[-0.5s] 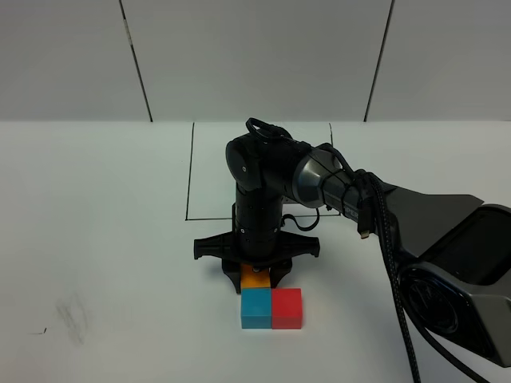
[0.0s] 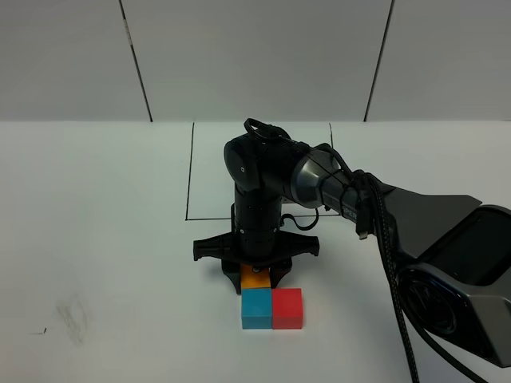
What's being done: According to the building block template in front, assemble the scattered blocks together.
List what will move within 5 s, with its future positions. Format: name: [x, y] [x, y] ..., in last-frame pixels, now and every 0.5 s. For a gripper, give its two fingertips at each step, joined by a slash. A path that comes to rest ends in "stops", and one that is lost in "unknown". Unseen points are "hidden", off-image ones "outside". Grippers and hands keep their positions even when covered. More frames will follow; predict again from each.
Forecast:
black robot gripper: [239, 294]/[272, 289] [238, 291]/[273, 287] [237, 289]/[274, 285] [238, 286]/[276, 282] [239, 279]/[277, 276] [238, 266]/[276, 264] [234, 226]/[285, 217] [268, 129]/[337, 102] outside outside outside

